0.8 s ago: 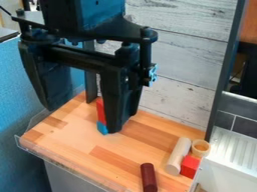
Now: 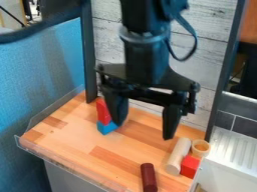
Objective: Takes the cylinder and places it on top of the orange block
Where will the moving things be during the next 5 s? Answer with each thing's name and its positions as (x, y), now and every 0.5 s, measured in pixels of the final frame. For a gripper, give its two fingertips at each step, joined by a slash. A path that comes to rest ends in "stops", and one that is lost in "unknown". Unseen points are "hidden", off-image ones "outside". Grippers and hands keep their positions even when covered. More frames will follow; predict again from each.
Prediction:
light wooden cylinder: (178, 156) (178, 156) (178, 156) (178, 156) (178, 156) (178, 156) (177, 156) (176, 157) (174, 136) (161, 116) (142, 93)
red cube: (190, 167) (190, 167) (190, 167) (190, 167) (190, 167) (190, 167) (188, 170) stops
black robot gripper: (119, 125)/(167, 138) (145, 127)/(184, 139) (163, 131)/(196, 142) (163, 134)/(192, 144) (159, 137)/(186, 146) (161, 143)/(188, 152) (163, 153)/(192, 160) (166, 155)/(187, 160) (165, 136)/(184, 138) (151, 118)/(171, 116) (132, 98)/(150, 93)

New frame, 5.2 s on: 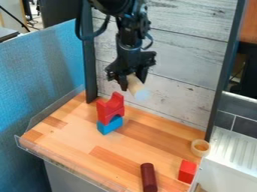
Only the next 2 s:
light wooden cylinder: (135, 84) (121, 82) (116, 88) (111, 91) (110, 93)
black robot gripper: (124, 90)/(142, 83) (112, 89)/(127, 81) (106, 93)/(119, 85) (102, 97)/(115, 88) (102, 99)/(114, 90)

